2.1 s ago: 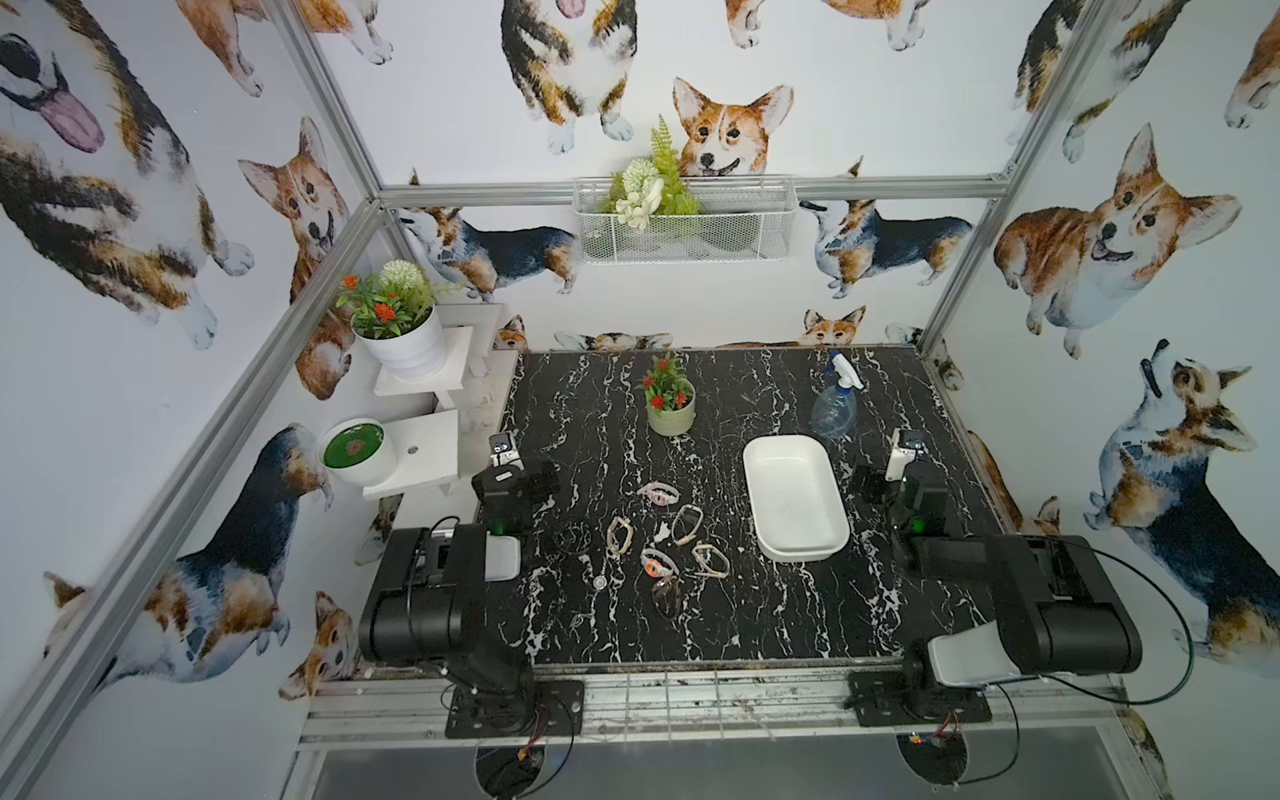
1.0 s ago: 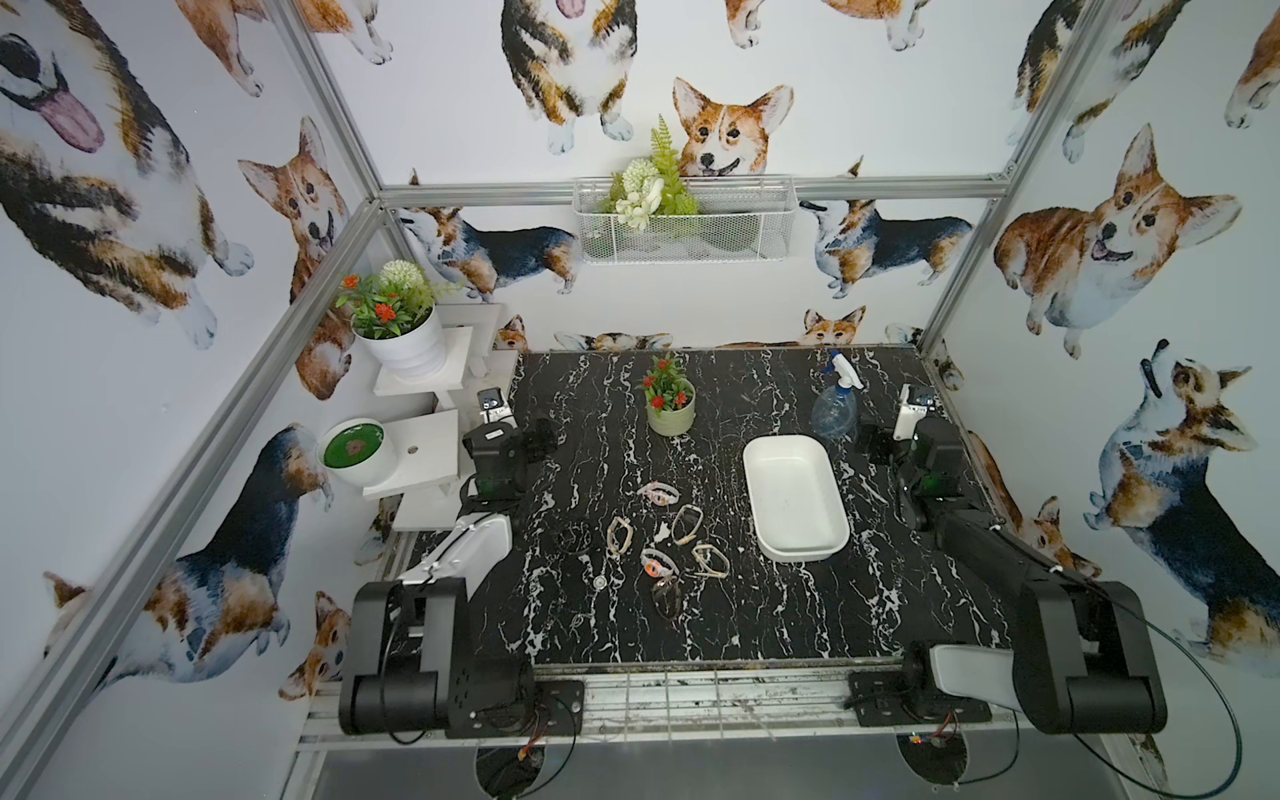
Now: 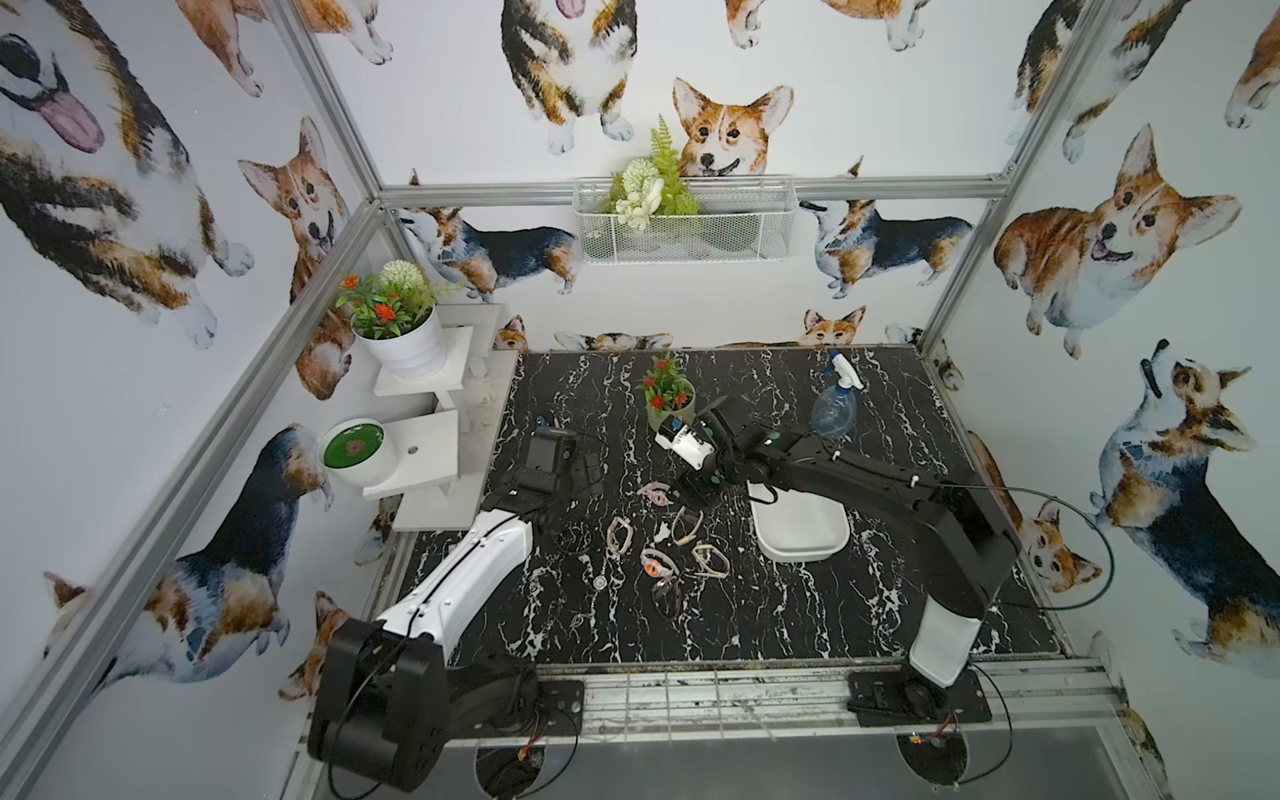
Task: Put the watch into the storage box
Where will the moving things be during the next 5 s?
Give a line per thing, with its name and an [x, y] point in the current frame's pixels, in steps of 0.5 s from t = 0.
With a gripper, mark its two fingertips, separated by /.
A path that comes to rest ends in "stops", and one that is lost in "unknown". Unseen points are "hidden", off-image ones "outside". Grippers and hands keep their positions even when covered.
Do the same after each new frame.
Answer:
pink watch: [658, 492] [658, 492] [658, 492] [650, 488] [714, 467] [781, 468] [773, 468] [768, 470] [768, 470] hidden [768, 470]
left gripper: [590, 460]/[594, 478] [582, 464]/[586, 482] [582, 464]/[586, 482] [582, 466]/[588, 486] [619, 469]/[620, 490] [661, 471]/[659, 492] [656, 474]/[654, 494] [639, 473]/[640, 493] [604, 462]/[608, 482] [572, 467]/[578, 487] [563, 469]/[569, 489]
right gripper: [680, 502]/[670, 486] [666, 500]/[656, 488] [664, 502]/[658, 494] [660, 494]/[656, 488] [719, 476]/[716, 469] [779, 478]/[777, 470] [769, 477]/[767, 468] [761, 482]/[756, 466] [750, 466]/[744, 448] [679, 501]/[668, 486] [643, 526]/[631, 514]

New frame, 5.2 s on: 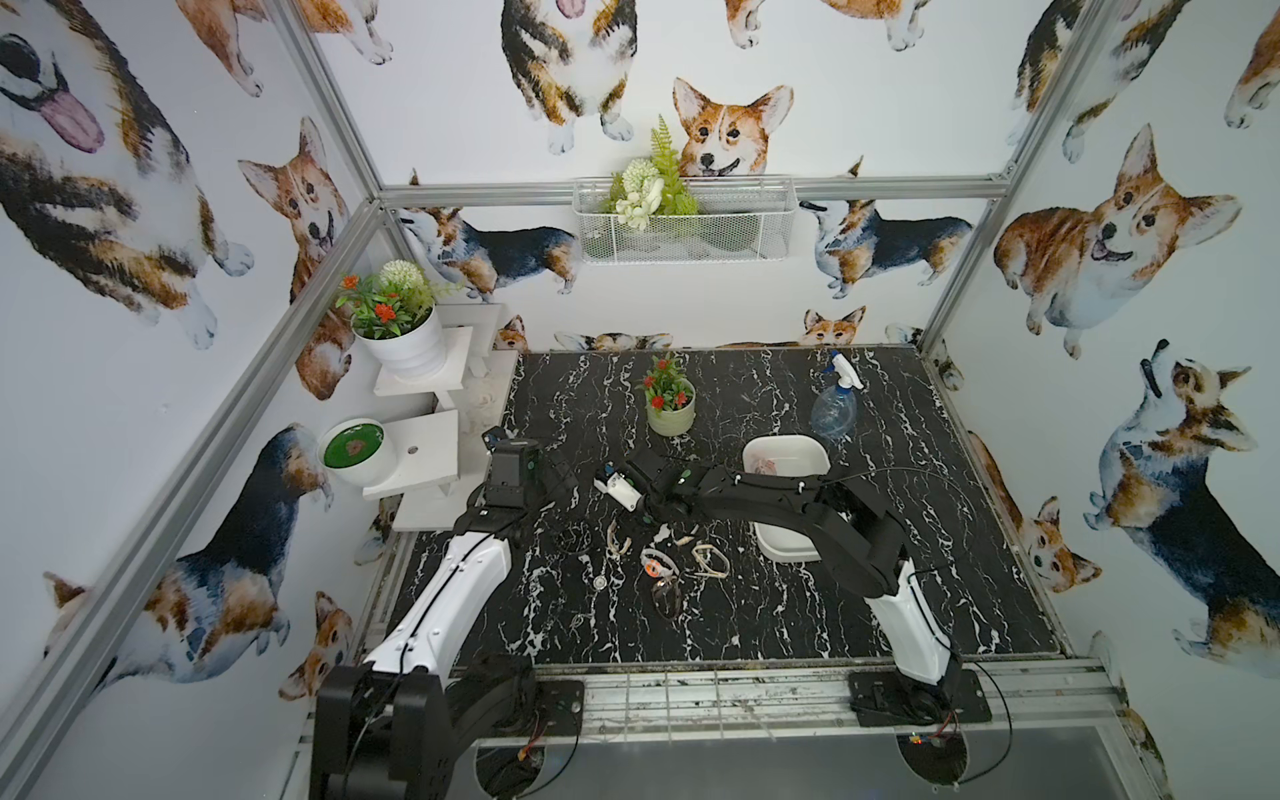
cream watch: [620, 536] [622, 536] [663, 491] [758, 466] [787, 472] [787, 475] [786, 476] [786, 476] hidden hidden [786, 470]
left gripper: [562, 470]/[568, 490] [562, 470]/[568, 490] [585, 466]/[591, 486] [636, 464]/[638, 484] [664, 464]/[663, 486] [663, 463]/[661, 485] [649, 462]/[649, 483] [621, 461]/[624, 481] [565, 455]/[569, 475] [555, 460]/[560, 480] [546, 466]/[552, 486]
right gripper: [634, 534]/[622, 524] [631, 532]/[625, 526] [674, 493]/[670, 486] [764, 467]/[762, 459] [791, 472]/[789, 464] [789, 472]/[787, 464] [787, 471]/[784, 459] [775, 472]/[768, 454] [691, 491]/[681, 473] [643, 509]/[631, 493] [594, 528]/[580, 514]

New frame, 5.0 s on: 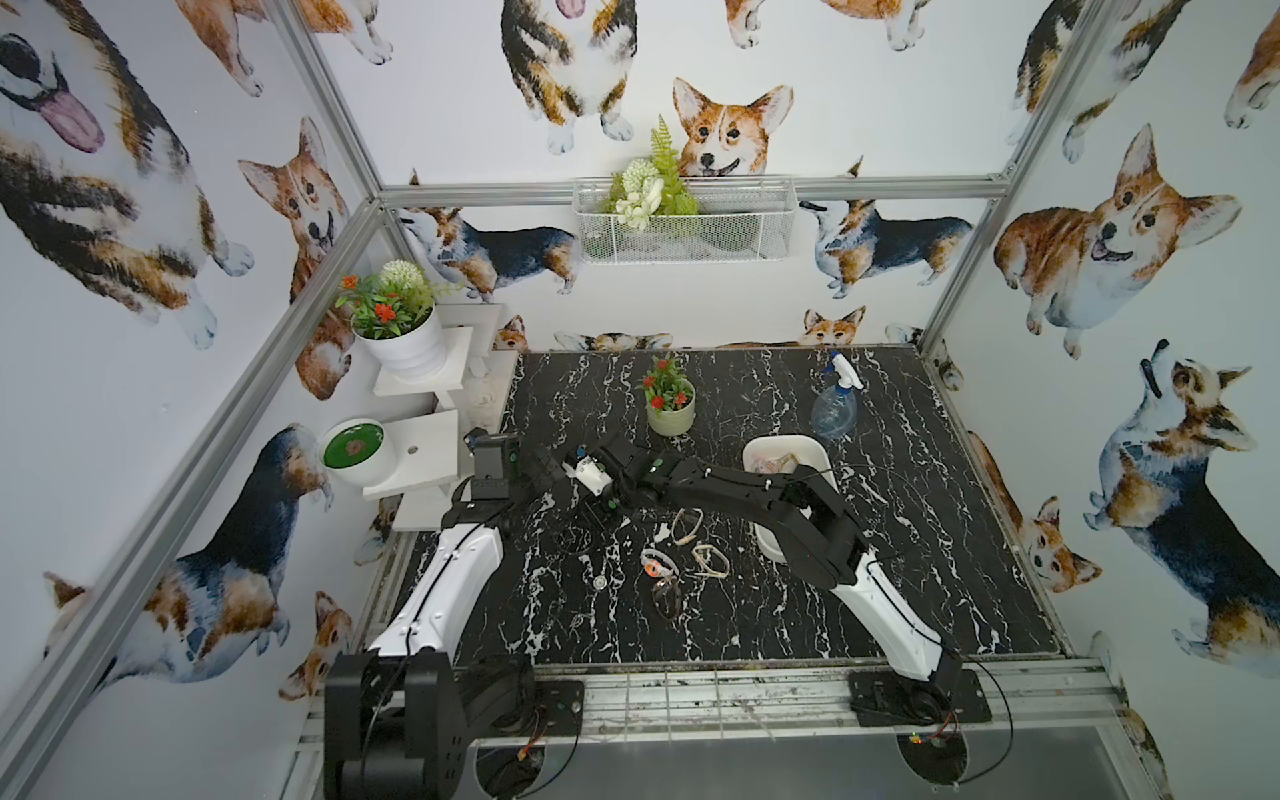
black watch: [572, 538] [576, 534] [617, 504] [685, 486] [758, 485] [798, 497] stops
left gripper: [546, 466]/[552, 486] [546, 466]/[552, 486] [549, 466]/[555, 486] [593, 462]/[597, 482] [645, 459]/[645, 480] [670, 460]/[668, 482] [670, 460]/[668, 482] [669, 458]/[667, 480] [668, 454]/[664, 476] [681, 494]/[667, 512] [683, 514]/[667, 530]
right gripper: [594, 528]/[580, 514] [590, 528]/[586, 522] [631, 501]/[627, 495] [701, 490]/[699, 482] [773, 491]/[771, 483] [807, 499]/[805, 491] [806, 499]/[802, 487] [800, 492]/[794, 474] [782, 476]/[776, 456] [756, 475]/[750, 455] [746, 475]/[740, 456]

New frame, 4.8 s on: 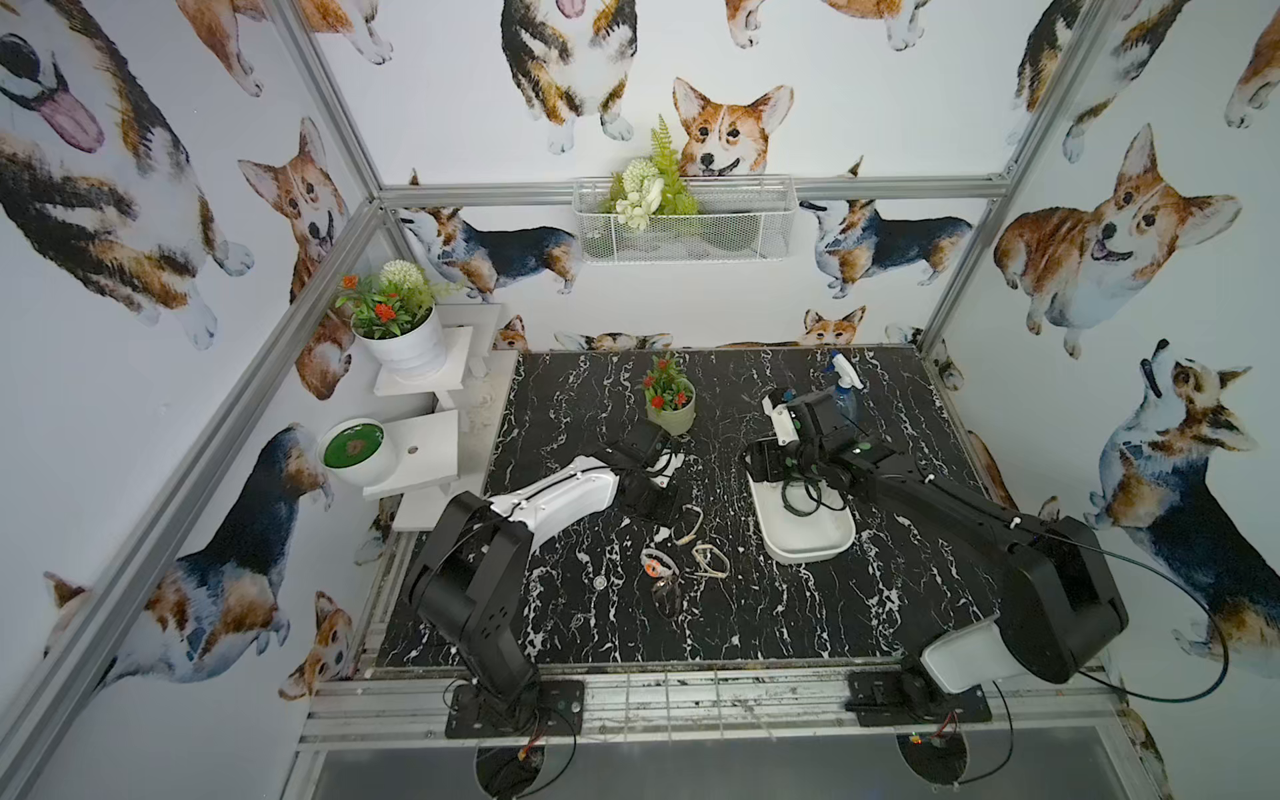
beige watch: [686, 524] [686, 524] [686, 524] [687, 523] [714, 505] [764, 472] [772, 480] [769, 497] [763, 502] [760, 504] hidden
left gripper: [682, 512]/[666, 528] [684, 516]/[668, 532] [682, 518]/[670, 530] [680, 519]/[673, 526] [709, 501]/[704, 507] [763, 468]/[759, 476] [775, 475]/[770, 482] [776, 490]/[769, 497] [775, 486]/[763, 499] [742, 462]/[733, 480] [640, 453]/[634, 473]
right gripper: [750, 474]/[744, 454] [740, 476]/[734, 458] [726, 488]/[720, 470] [722, 490]/[716, 472] [745, 485]/[740, 466] [789, 476]/[785, 456] [800, 480]/[797, 460] [802, 486]/[799, 466] [796, 487]/[794, 467] [776, 501]/[770, 482] [729, 537]/[718, 519]

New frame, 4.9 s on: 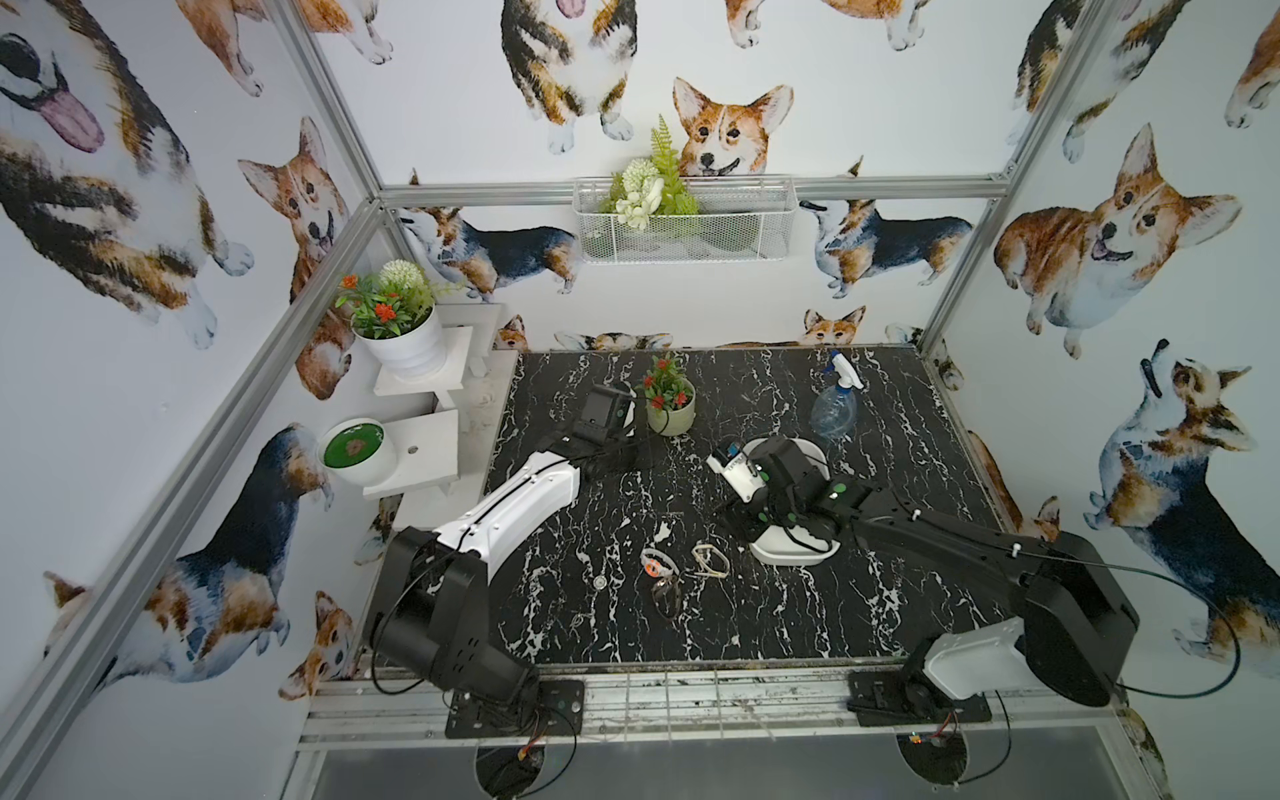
beige watch: [710, 560] [710, 560] [710, 558] [710, 541] [748, 486] [778, 472] [774, 474] [774, 474] hidden [774, 474] [774, 474]
left gripper: [640, 452]/[634, 472] [638, 461]/[636, 481] [638, 464]/[636, 484] [646, 463]/[644, 483] [682, 468]/[674, 488] [712, 474]/[702, 494] [712, 472]/[702, 492] [700, 466]/[691, 486] [653, 458]/[649, 478] [605, 464]/[606, 484] [598, 468]/[600, 488]
right gripper: [730, 534]/[720, 516] [720, 555]/[708, 542] [713, 559]/[707, 552] [716, 542]/[712, 535] [748, 484]/[744, 476] [772, 472]/[770, 464] [768, 476]/[764, 462] [757, 472]/[750, 456] [731, 491]/[722, 473] [680, 550]/[669, 535] [667, 568]/[655, 556]

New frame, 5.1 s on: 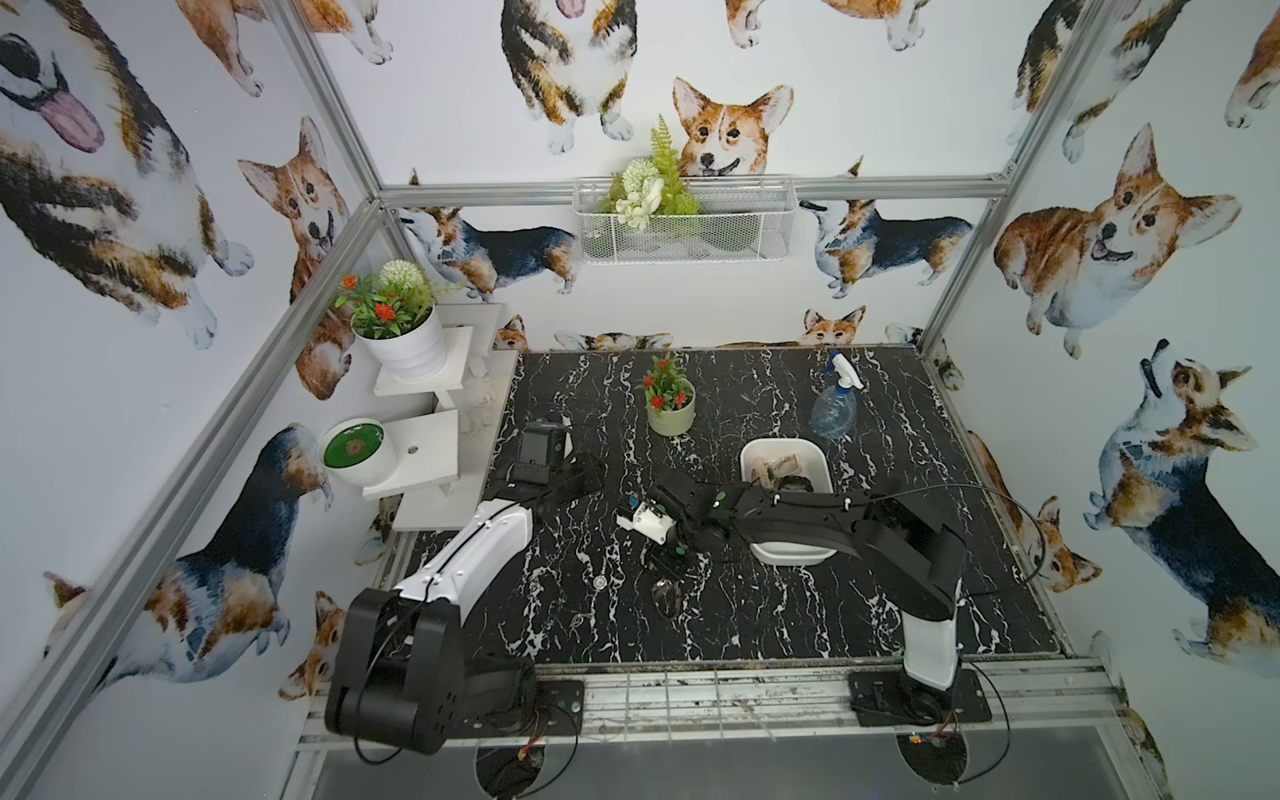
orange and white watch: [658, 564] [658, 547] [705, 492] [763, 462] [790, 462] hidden hidden [786, 468] stops
left gripper: [598, 468]/[600, 488] [600, 467]/[602, 487] [640, 470]/[638, 491] [686, 474]/[678, 495] [703, 475]/[693, 495] [695, 471]/[686, 491] [673, 464]/[667, 485] [601, 463]/[602, 484] [559, 469]/[564, 489] [550, 470]/[556, 491] [549, 471]/[555, 491]
right gripper: [666, 570]/[654, 558] [664, 550]/[658, 543] [708, 498]/[704, 490] [763, 469]/[760, 461] [786, 468]/[783, 458] [780, 468]/[775, 454] [761, 478]/[753, 460] [688, 546]/[675, 530] [639, 588]/[625, 574] [622, 594]/[609, 581] [615, 595]/[604, 583]

